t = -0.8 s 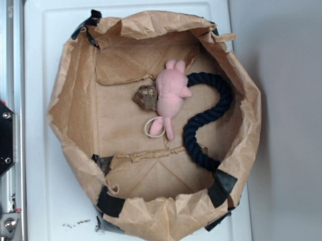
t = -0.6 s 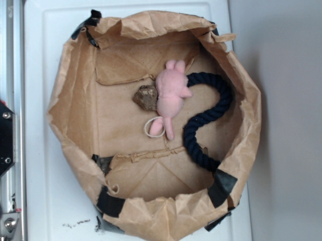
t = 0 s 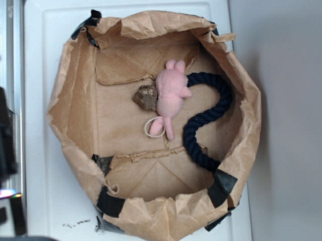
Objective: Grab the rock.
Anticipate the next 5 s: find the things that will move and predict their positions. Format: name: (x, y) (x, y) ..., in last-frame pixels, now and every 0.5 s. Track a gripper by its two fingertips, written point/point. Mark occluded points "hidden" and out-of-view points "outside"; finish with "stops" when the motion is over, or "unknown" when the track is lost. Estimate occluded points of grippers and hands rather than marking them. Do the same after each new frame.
robot's right gripper: (6, 137)/(10, 220) (67, 141)/(64, 218) (125, 131)/(118, 199) (129, 131)/(123, 198) (138, 132)/(131, 196) (165, 125)/(161, 178) (166, 115)/(164, 163) (163, 98)/(163, 144) (152, 98)/(153, 140) (147, 105)/(146, 146) (138, 115)/(137, 141)

